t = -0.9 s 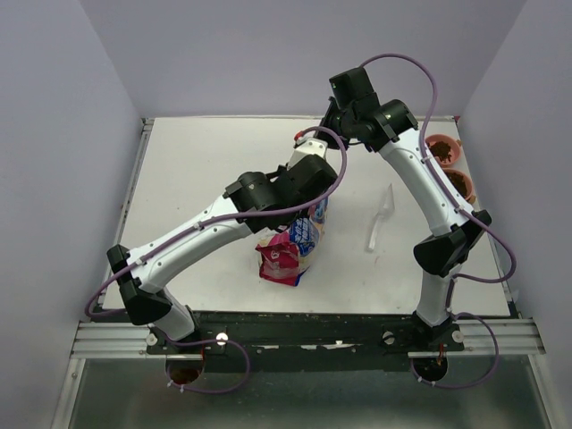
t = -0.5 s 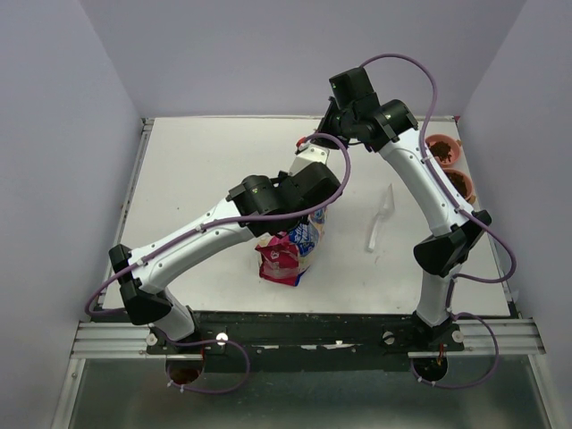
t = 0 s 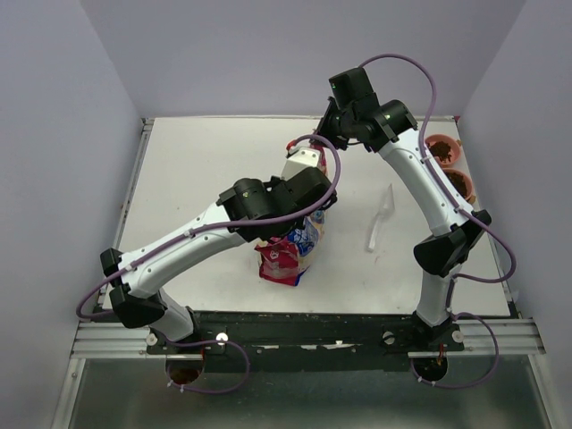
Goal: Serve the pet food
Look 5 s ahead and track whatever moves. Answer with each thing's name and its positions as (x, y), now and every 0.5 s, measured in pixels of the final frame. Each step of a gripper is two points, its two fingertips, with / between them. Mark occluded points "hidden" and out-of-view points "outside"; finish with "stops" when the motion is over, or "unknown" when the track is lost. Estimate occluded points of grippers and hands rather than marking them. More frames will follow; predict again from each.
robot's left gripper: (290, 211)/(290, 211) (288, 221)/(288, 221) (284, 224)/(287, 224) (283, 207)/(295, 210) (299, 167)/(314, 169) (302, 168)/(311, 170) (308, 166)/(310, 166) (307, 166)/(307, 166) (306, 169)/(306, 169) (300, 169)/(310, 171) (268, 165)/(298, 169)
robot's right gripper: (314, 139)/(314, 139) (314, 139)/(314, 139) (314, 138)/(316, 139) (309, 127)/(330, 137) (310, 123)/(332, 131) (311, 136)/(320, 140) (313, 138)/(316, 140) (313, 139)/(313, 139) (313, 139)/(313, 139) (313, 139)/(313, 139) (309, 136)/(316, 139)

